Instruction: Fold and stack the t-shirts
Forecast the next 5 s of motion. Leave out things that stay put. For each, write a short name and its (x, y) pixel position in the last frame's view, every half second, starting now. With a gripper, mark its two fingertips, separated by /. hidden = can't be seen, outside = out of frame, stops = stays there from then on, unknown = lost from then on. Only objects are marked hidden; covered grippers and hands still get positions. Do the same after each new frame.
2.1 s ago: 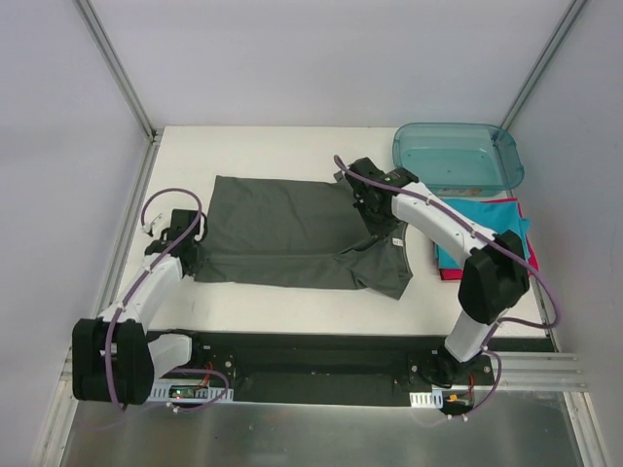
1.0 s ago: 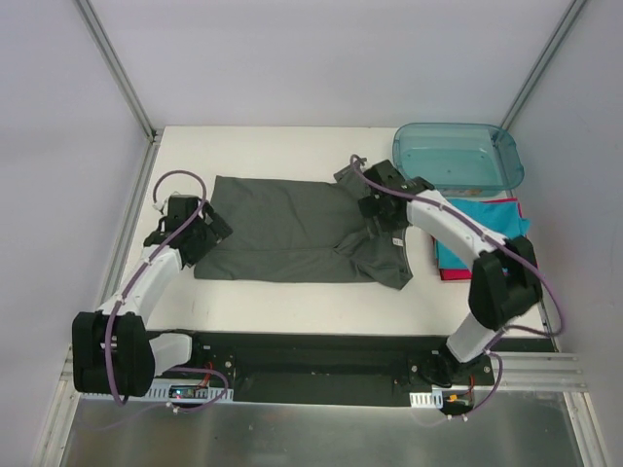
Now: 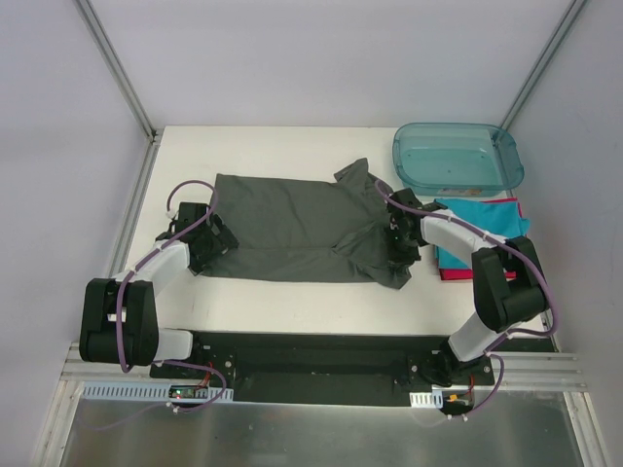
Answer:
dark grey t-shirt: (305, 228) (305, 226) (305, 227) (309, 231) (314, 247) (316, 257) stops
robot's left gripper: (209, 264)/(235, 245) (206, 265)/(232, 247) (208, 265)/(234, 248) (207, 266)/(234, 249) (206, 292)/(229, 270) (199, 290)/(222, 265) (198, 272)/(221, 248) (198, 270)/(223, 248) stops
robot's right gripper: (393, 269)/(394, 269) (404, 259)/(408, 259) (376, 250)/(406, 248) (363, 261)/(391, 263) (374, 284)/(403, 289) (385, 276)/(416, 279) (343, 254)/(370, 249) (351, 261)/(367, 256) (364, 264)/(366, 264) (357, 255)/(364, 253) (342, 258)/(372, 251)

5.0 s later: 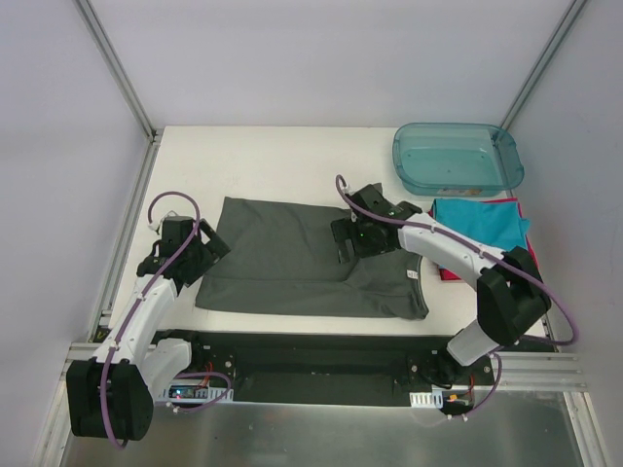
dark grey t-shirt: (316, 257) (316, 257) (316, 257) (316, 257) (316, 257) (316, 257) (316, 259) (315, 264) (314, 275) stops
robot's left gripper: (203, 270)/(227, 248) (204, 269)/(229, 249) (206, 214)/(232, 197) (214, 193)/(232, 186) (228, 197)/(228, 197) (229, 202)/(229, 202) (226, 210)/(226, 210) (221, 227)/(221, 227) (215, 247)/(215, 247) (210, 255)/(210, 255) (185, 265)/(213, 246)
robot's right gripper: (341, 261)/(371, 253) (327, 267)/(355, 260) (350, 227)/(381, 222) (357, 177)/(386, 176) (358, 185)/(386, 185) (368, 187)/(376, 187) (374, 192)/(374, 192) (385, 211)/(385, 211) (390, 236)/(390, 236) (389, 264)/(391, 263) (366, 277)/(397, 271)

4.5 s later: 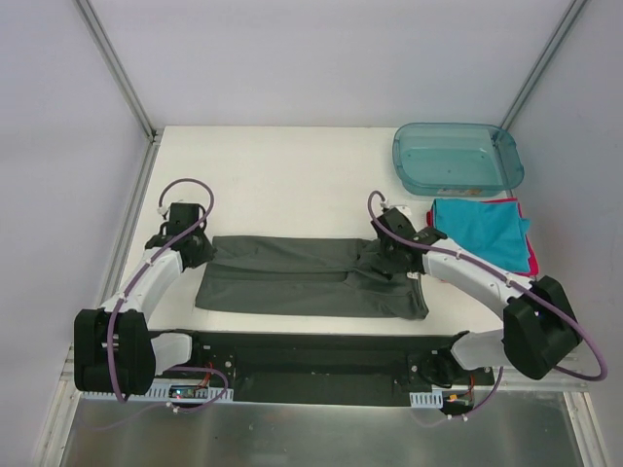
robot's left gripper: (209, 256)/(209, 255) (186, 264)/(214, 244) (213, 267)/(239, 249) (211, 271)/(237, 254) stops
robot's right gripper: (388, 267)/(392, 267) (365, 276)/(395, 268) (356, 284)/(380, 276) (360, 278)/(385, 270) (352, 277)/(376, 271) (344, 287)/(367, 280) (334, 303)/(356, 295) (352, 277)/(378, 273) (358, 271)/(367, 272) (361, 274)/(362, 274) (353, 285)/(354, 285)

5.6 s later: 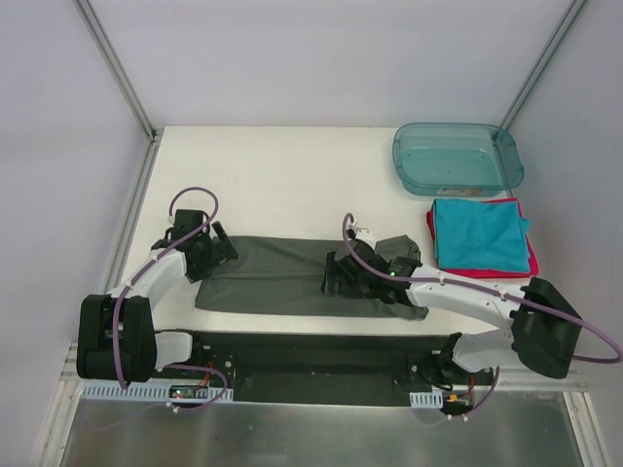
dark grey t-shirt: (312, 276) (312, 277) (311, 278) (306, 279) (304, 281) (303, 282) (302, 283) (302, 284) (299, 278) (295, 268) (300, 247)
robot's left gripper: (208, 272)/(235, 255) (208, 272)/(235, 255) (207, 272)/(234, 255) (203, 274)/(231, 257) (199, 277)/(227, 260) (198, 278)/(226, 261) (195, 280)/(224, 263) (194, 258)/(220, 237) (217, 262)/(243, 243) (222, 271)/(247, 252) (245, 282)/(270, 264)
robot's right gripper: (323, 287)/(349, 289) (329, 257)/(360, 256) (315, 281)/(343, 280) (350, 276)/(383, 271) (372, 297)/(392, 291) (386, 294)/(387, 293) (389, 304)/(402, 303) (366, 288)/(398, 286) (359, 286)/(391, 290) (352, 256)/(382, 252) (349, 201)/(375, 195)

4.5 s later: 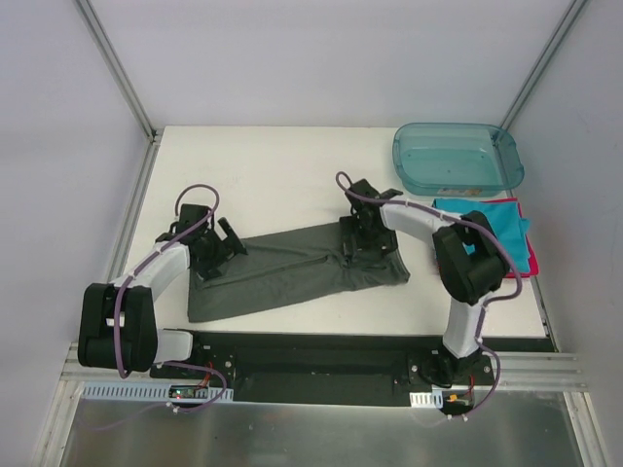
dark grey t-shirt: (295, 268) (300, 247) (305, 246) (308, 245) (309, 244) (309, 244) (309, 243) (310, 241) (313, 238) (318, 235) (319, 234)
robot's left gripper: (222, 271)/(247, 252) (245, 282)/(269, 263) (278, 302)/(305, 287) (296, 292)/(325, 279) (261, 281)/(286, 269) (251, 294)/(280, 285) (245, 294)/(274, 282) (240, 298)/(269, 285) (246, 305)/(274, 292) (266, 305)/(285, 298) (275, 305)/(276, 305)
robot's right gripper: (352, 257)/(382, 254) (349, 202)/(376, 195) (327, 191)/(349, 175) (333, 185)/(348, 162) (335, 179)/(368, 171) (315, 254)/(343, 248) (322, 237)/(348, 235) (341, 227)/(344, 227) (356, 211)/(360, 211) (362, 226)/(387, 225) (343, 284)/(368, 275)

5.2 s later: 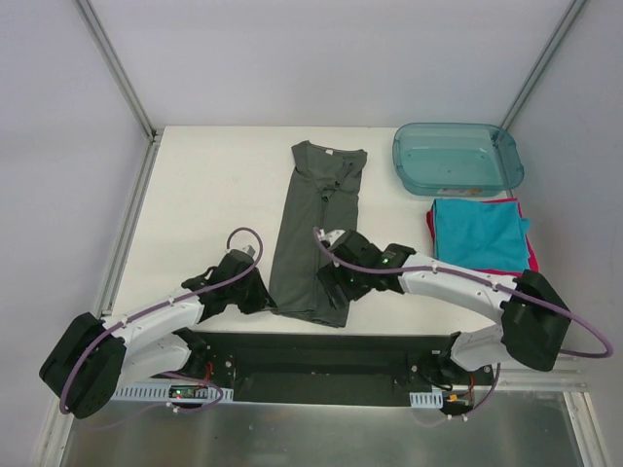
dark grey t-shirt: (319, 234) (319, 234) (318, 236) (317, 250) (317, 263) (317, 255) (317, 247) stops
robot's left gripper: (275, 306)/(275, 305) (275, 306)/(275, 306) (273, 308)/(273, 308) (256, 311)/(256, 311) (248, 297)/(248, 297) (259, 269)/(259, 269) (273, 237)/(273, 236) (280, 229)/(280, 229) (285, 228)/(286, 228) (268, 231)/(297, 225) (264, 248)/(292, 240)
robot's right gripper: (332, 303)/(354, 288) (331, 335)/(343, 318) (338, 323)/(339, 322) (321, 343)/(321, 343) (306, 352)/(306, 352) (327, 305)/(327, 305) (342, 266)/(342, 266) (345, 255)/(345, 255) (348, 253)/(348, 253) (343, 251)/(361, 243) (314, 262)/(338, 249)

